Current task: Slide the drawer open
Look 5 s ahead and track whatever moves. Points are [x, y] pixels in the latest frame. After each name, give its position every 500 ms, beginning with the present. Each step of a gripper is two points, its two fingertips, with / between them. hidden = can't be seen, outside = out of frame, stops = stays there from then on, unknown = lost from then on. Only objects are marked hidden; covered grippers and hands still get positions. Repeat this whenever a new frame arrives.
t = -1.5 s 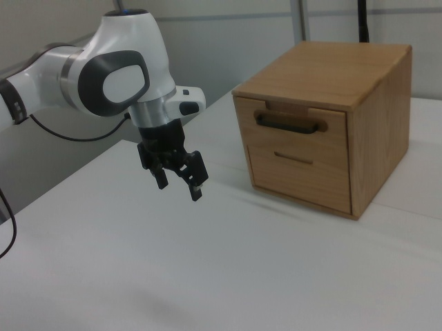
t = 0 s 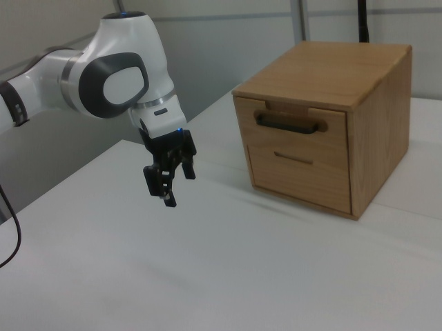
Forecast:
wooden drawer with black handle: [311, 113] [311, 113] [311, 113] [311, 113] [311, 113] [311, 113] [305, 120] [300, 126] [294, 133] [287, 140] [280, 149]
gripper: [173, 206]/[191, 181] [200, 181]/[220, 153] [237, 161]/[250, 129] [264, 144]/[274, 111] [278, 142]/[285, 115] [282, 131]/[284, 124] [279, 133]/[281, 127] [264, 146]/[266, 140] [254, 155]/[257, 148] [249, 165]/[252, 159] [233, 176]/[237, 170]

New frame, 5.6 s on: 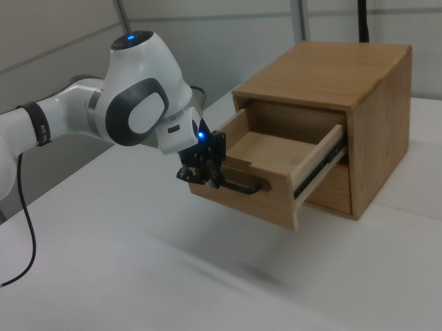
gripper: [218, 186]/[222, 180] [212, 188]/[216, 183] [200, 191]/[214, 175] [187, 208]/[201, 180] [187, 209]/[183, 187] [196, 205]/[175, 192] [200, 204]/[172, 194] [202, 206]/[174, 196] [210, 219]/[182, 209] [209, 217]/[181, 206] [209, 208]/[181, 195]

